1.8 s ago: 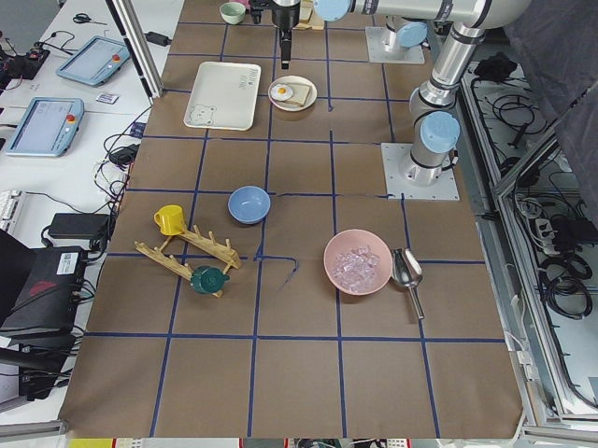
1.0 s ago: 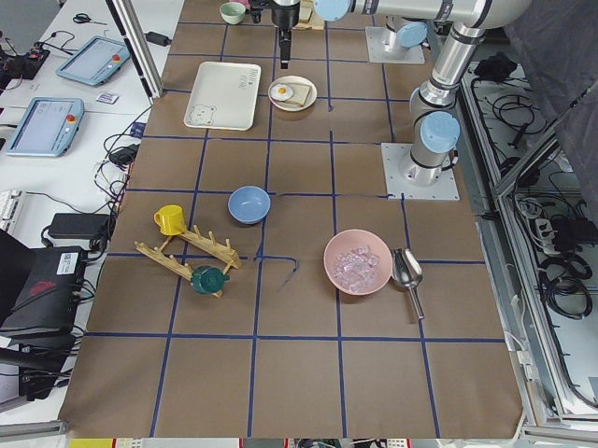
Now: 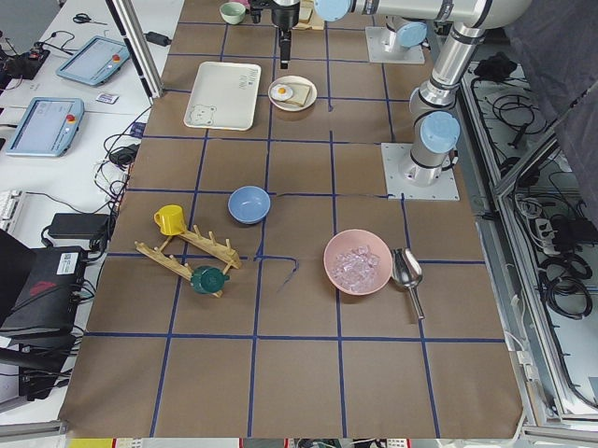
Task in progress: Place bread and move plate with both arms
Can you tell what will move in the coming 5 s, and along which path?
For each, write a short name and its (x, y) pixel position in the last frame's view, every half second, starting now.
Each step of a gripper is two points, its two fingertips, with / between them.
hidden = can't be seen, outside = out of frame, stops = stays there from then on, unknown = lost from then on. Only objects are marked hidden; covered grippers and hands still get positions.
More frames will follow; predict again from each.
robot's right gripper: outside outside outside outside outside (290, 15)/(294, 1) (293, 18)/(296, 5) (295, 20)/(298, 7) (296, 20)/(299, 10) (297, 19)/(299, 11) (300, 14)/(300, 12)

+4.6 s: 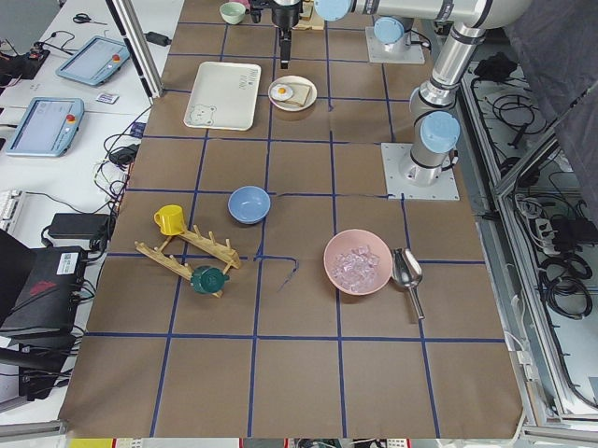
brown-crusted bread slice: (302, 12) hidden hidden hidden (282, 26) (291, 48) (298, 68) (297, 72) (296, 76) (295, 80) (294, 87)
robot's right gripper: (298, 18)/(299, 12) (300, 12)/(300, 9) (300, 2)/outside outside (284, 16)/(285, 14) (295, 52)/(296, 50) (301, 65)/(302, 63) (300, 71)/(301, 69) (299, 74)/(301, 72) (295, 77)/(298, 73) (290, 79)/(297, 68)

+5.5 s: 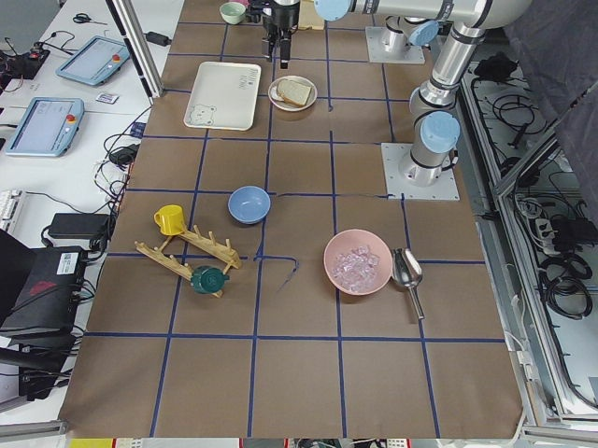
brown-crusted bread slice: (293, 91) (293, 91) (293, 91) (293, 91) (293, 91) (293, 91) (293, 92) (293, 95) (280, 88) (265, 83) (244, 85)
round cream plate: (292, 93) (292, 93) (292, 93) (292, 93) (292, 93) (292, 93) (292, 94) (292, 97) (280, 90) (265, 84) (244, 86)
robot's left gripper: (284, 69)/(282, 50) (284, 71)/(283, 52) (288, 87)/(289, 69) (288, 109)/(290, 91) (291, 120)/(292, 103) (293, 121)/(294, 105) (293, 120)/(294, 109) (292, 115)/(292, 114) (287, 109)/(287, 108) (267, 97)/(267, 96) (238, 93)/(238, 92)
robot's right gripper: (270, 62)/(279, 49) (261, 22)/(265, 9) outside outside outside outside outside stops

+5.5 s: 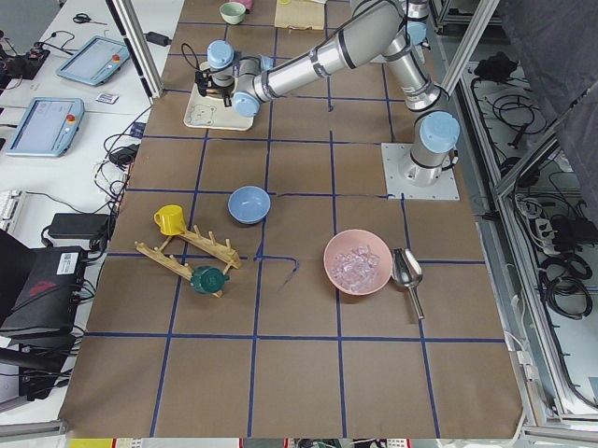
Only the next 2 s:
robot's left gripper: (226, 101)/(226, 100) (226, 108)/(226, 104) (232, 97)/(228, 79) (264, 70)/(259, 49) (292, 64)/(290, 46)

